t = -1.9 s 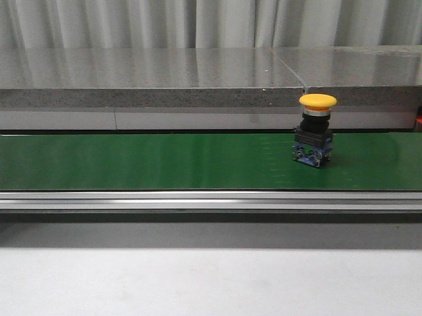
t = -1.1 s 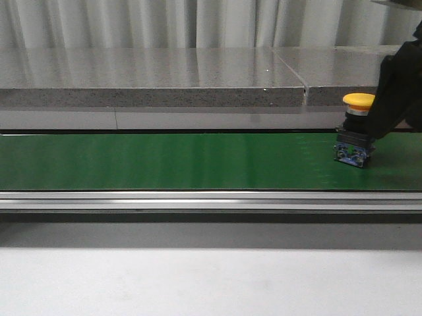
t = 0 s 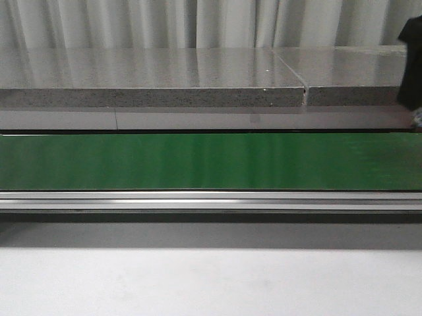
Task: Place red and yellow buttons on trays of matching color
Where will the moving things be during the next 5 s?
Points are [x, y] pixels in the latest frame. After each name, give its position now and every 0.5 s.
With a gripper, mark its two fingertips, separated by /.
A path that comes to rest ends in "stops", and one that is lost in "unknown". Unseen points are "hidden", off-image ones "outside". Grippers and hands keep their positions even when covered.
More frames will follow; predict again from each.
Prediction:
robot's right gripper: [415, 100]/outside outside outside outside outside outside outside outside outside outside outside

